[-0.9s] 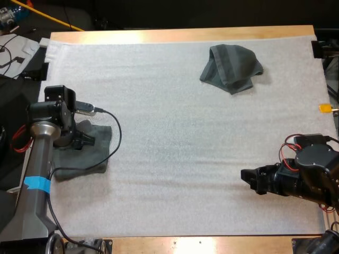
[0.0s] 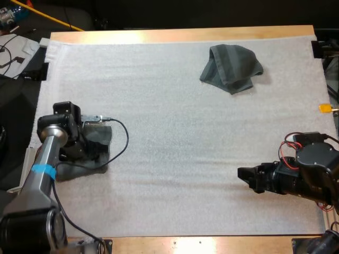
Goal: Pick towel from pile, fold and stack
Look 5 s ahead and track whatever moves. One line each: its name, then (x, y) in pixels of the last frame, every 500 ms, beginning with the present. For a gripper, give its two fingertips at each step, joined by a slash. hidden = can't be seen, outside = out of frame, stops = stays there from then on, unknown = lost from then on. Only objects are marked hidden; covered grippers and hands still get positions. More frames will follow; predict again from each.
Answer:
left gripper: (82, 147)/(85, 148) (80, 134)/(84, 136) (79, 122)/(83, 123) (78, 115)/(88, 116) (82, 118)/(102, 124) (77, 124)/(100, 132) (68, 142)/(96, 150) (63, 172)/(93, 178) (58, 200)/(90, 206) (58, 216)/(90, 223) (58, 208)/(90, 215)
right gripper: (238, 175)/(238, 170) (238, 174)/(238, 169) (238, 172)/(238, 167) (242, 159)/(242, 154) (258, 136)/(260, 131) (294, 131)/(297, 125) (320, 140)/(324, 139) (330, 160)/(335, 161) (336, 176)/(338, 177) outside outside

